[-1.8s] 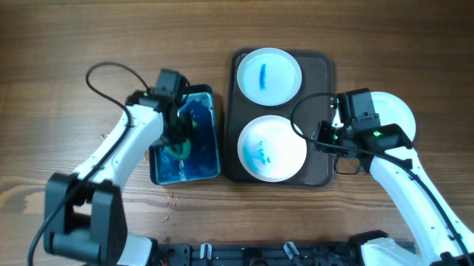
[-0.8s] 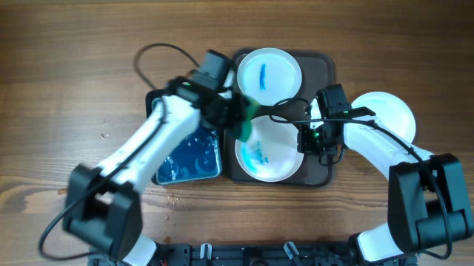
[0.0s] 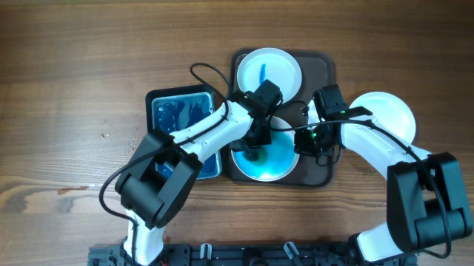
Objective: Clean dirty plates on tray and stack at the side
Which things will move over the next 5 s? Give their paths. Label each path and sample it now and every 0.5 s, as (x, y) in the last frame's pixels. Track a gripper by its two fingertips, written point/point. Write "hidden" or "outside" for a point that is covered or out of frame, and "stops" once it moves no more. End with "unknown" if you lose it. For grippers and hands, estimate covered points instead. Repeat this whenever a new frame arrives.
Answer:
green sponge: (254, 150) (250, 143) (286, 151) (271, 145) (257, 139) (211, 142) (169, 145) (169, 142) stops
white plate with blue smear: (265, 148) (269, 146) (271, 145) (269, 144) (266, 144) (267, 143) (271, 141) (244, 122) (197, 109) (185, 102) (188, 103)
robot's left gripper: (250, 146)/(251, 146) (252, 139)/(252, 139) (288, 159)/(288, 159) (247, 149)/(247, 149) (247, 140)/(247, 140) (185, 116)/(185, 116) (158, 145)/(171, 139) (103, 131)/(134, 104) (61, 141)/(87, 105) stops
robot's right gripper: (297, 150)/(297, 150) (299, 149)/(300, 150) (301, 149)/(301, 149) (297, 150)/(298, 150) (297, 150)/(298, 150) (297, 148)/(297, 148) (306, 151)/(306, 151) (287, 112)/(287, 112) (224, 99)/(225, 99) (210, 96)/(210, 96) (205, 98)/(205, 98)

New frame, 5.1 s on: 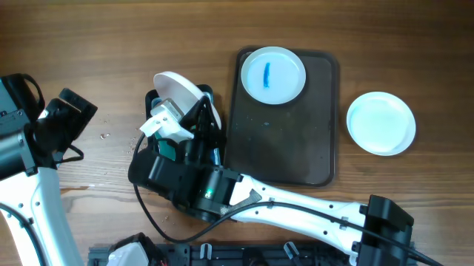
white plate with blue smear: (188, 104) (187, 103) (185, 102) (186, 103) (193, 95) (273, 74) (314, 93) (356, 112) (381, 123) stops
robot's right gripper: (205, 98)/(205, 98) (204, 97)/(204, 97) (203, 96)/(203, 96) (202, 95)/(202, 95) (213, 91)/(213, 90) (322, 71)/(322, 71) (426, 133)/(426, 133) (390, 125)/(401, 134) (295, 86)/(313, 82) (296, 74)/(315, 75) (299, 87)/(299, 87)

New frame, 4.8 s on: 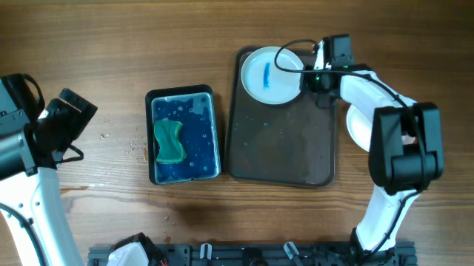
white plate with blue stripe: (273, 75) (283, 90) (287, 114) (281, 140) (278, 145) stops
black tub of blue water: (184, 134) (184, 134) (184, 134) (184, 134) (184, 134) (184, 134) (184, 134) (184, 134) (183, 137) (183, 140) (182, 144)
robot's left gripper: (61, 141)/(87, 105) (61, 141)/(87, 105) (61, 141)/(87, 105) (95, 134)/(118, 101) (149, 143)/(172, 133) (169, 155)/(171, 155) (158, 143)/(179, 135) (168, 138)/(169, 137) (164, 143)/(184, 136) (181, 147)/(183, 147) (176, 146)/(176, 146)
robot's right gripper: (300, 82)/(305, 83) (305, 94)/(305, 94) (327, 122)/(327, 122) (307, 143)/(317, 145) (312, 132)/(324, 133) (313, 135)/(324, 136) (313, 135)/(324, 137) (313, 136)/(324, 137) (313, 136)/(324, 138) (313, 136)/(324, 138) (321, 127)/(333, 129)

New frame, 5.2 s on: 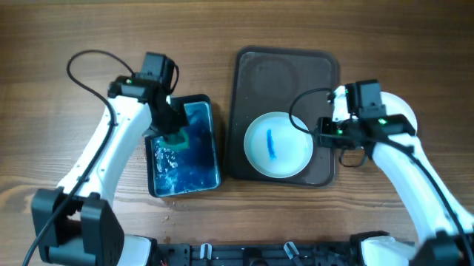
green sponge: (174, 134) (211, 139) (248, 144) (274, 145) (254, 132) (283, 140) (275, 139) (265, 131) (285, 123) (292, 127) (278, 138)
white plate with blue stripe: (278, 145) (277, 144) (277, 143) (276, 141) (275, 136) (277, 135) (277, 134) stops
robot's left gripper: (174, 127)/(174, 127) (216, 117)/(216, 117) (275, 136)/(275, 136) (267, 144)/(268, 144) (258, 129)/(258, 129) (299, 144)/(299, 144) (266, 144)/(267, 144) (259, 126)/(259, 126) (288, 124)/(289, 124) (302, 135)/(302, 135) (271, 140)/(271, 139)
robot's right gripper: (313, 134)/(325, 135) (305, 144)/(309, 144) stops

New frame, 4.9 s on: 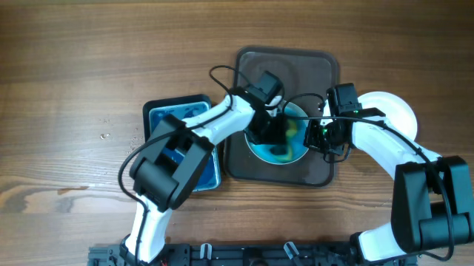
green sponge: (284, 139) (258, 134) (201, 131) (197, 138) (192, 145) (188, 151) hidden (188, 151) stops
white plate with blue stripe: (278, 132) (277, 132) (276, 133) (255, 131) (234, 129) (212, 128) (193, 129) (188, 126) (190, 125) (193, 123) (196, 118)
robot's left gripper: (282, 142)/(282, 142) (257, 132)/(257, 132) (202, 127)/(202, 126) (182, 152)/(191, 149) (148, 145)/(178, 125) (115, 140)/(144, 113) stops
robot's right gripper: (308, 144)/(308, 145) (308, 144)/(308, 144) (307, 142)/(308, 142) (310, 148)/(310, 148) (314, 125)/(314, 125) (243, 121)/(244, 120) (225, 122)/(225, 122) (217, 120)/(217, 120) stops

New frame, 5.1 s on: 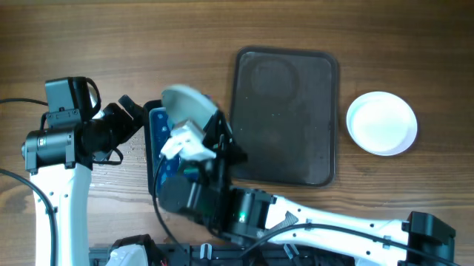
white plate with blue stripe: (196, 117) (193, 120) (232, 89) (384, 86) (382, 112) (382, 122) stops
robot's right gripper: (220, 111)/(220, 111) (217, 113)/(217, 113) (270, 81)/(271, 81) (421, 113)/(421, 113) (407, 136)/(415, 147) (314, 111)/(323, 110) (230, 140)/(236, 137) (221, 140)/(230, 137) (212, 145)/(220, 142) (215, 145)/(215, 144) (214, 139)/(214, 139)

